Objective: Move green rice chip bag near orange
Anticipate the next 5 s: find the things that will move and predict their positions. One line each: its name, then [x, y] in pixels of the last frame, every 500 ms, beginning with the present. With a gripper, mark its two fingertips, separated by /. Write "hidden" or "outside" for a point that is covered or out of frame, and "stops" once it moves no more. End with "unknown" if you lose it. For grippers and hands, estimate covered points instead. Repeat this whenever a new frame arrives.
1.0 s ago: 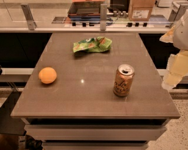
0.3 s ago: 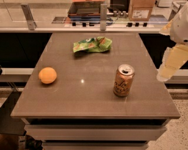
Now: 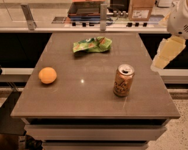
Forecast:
robot gripper: [155, 69]/[160, 23] [151, 57]/[164, 17] [145, 48]/[163, 12] [139, 43]/[159, 9] [135, 45]/[154, 13] [128, 47]/[147, 18] [117, 50]/[139, 26] [111, 52]/[131, 30] [104, 54]/[123, 35] [100, 54]/[117, 36] [97, 51]/[110, 37]

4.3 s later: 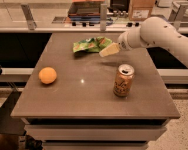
green rice chip bag: [93, 45] [93, 45] [93, 45] [92, 44] [90, 43] [90, 39] [95, 38] [102, 40] [104, 46] [103, 56] [100, 61]
robot gripper: [101, 54]/[120, 36] [98, 52]/[113, 37] [94, 49]/[106, 37] [93, 46]/[98, 38] [93, 42]/[95, 38] [93, 36]/[94, 33] [97, 34]/[98, 30] [104, 34]/[104, 30] [107, 39]/[106, 35] [106, 48]/[106, 44] [103, 54]/[102, 49]

